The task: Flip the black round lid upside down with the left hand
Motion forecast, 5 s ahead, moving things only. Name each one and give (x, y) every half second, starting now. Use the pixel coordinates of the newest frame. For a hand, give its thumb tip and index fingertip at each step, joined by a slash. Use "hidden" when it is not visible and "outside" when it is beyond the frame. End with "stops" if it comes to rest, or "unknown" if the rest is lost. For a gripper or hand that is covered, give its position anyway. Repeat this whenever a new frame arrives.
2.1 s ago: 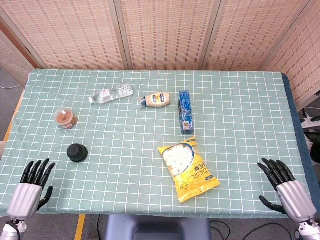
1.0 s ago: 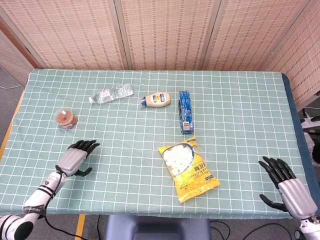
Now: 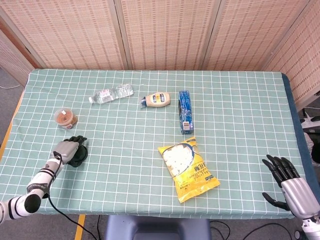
black round dice cup lid: (77, 152) (77, 152) (77, 152) (77, 153) (78, 143) (78, 126) (82, 136) (70, 143) (60, 143) (77, 151) (80, 154)
black round tray with dice: (78, 154) (78, 154) (78, 154) (79, 155) (82, 144) (86, 126) (89, 137) hidden hidden (82, 154) (82, 156)
left robot hand: (81, 162)/(86, 139) (78, 163)/(84, 139) (78, 161)/(82, 143) (78, 163)/(82, 144) (79, 152)/(78, 135) (79, 134)/(69, 119) (83, 146)/(82, 128) (74, 151)/(77, 134) (66, 150)/(67, 133) (78, 160)/(81, 141) (80, 164)/(84, 145)

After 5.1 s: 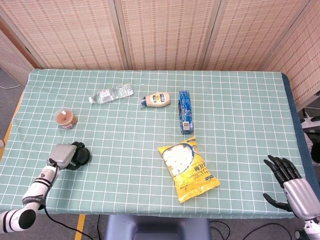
black round dice cup lid: (79, 155) (77, 155) (75, 154) (76, 153) (76, 152) (77, 151) (77, 151) (77, 151) (78, 152) (81, 150) (68, 145)
left robot hand: (79, 165)/(84, 145) (76, 165)/(81, 144) (74, 165)/(81, 141) (75, 164)/(83, 138) (76, 163)/(83, 138) (78, 162)/(83, 137) (77, 161)/(83, 136) (74, 160)/(80, 136) (74, 160)/(79, 140) (76, 158)/(80, 139) (65, 153)/(66, 134)

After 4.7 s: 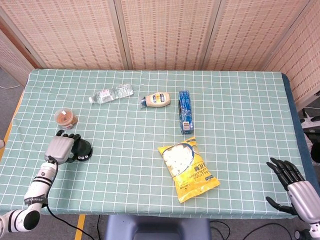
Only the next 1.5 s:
black round dice cup lid: (81, 148) (59, 143) (58, 146) (58, 146)
left robot hand: (77, 156)/(80, 136) (57, 151)/(56, 133) (54, 156)/(55, 131) (62, 166)/(55, 134)
right robot hand: (266, 197)/(266, 163) (266, 197)/(266, 163) (264, 198)/(264, 164) (262, 199)/(260, 164)

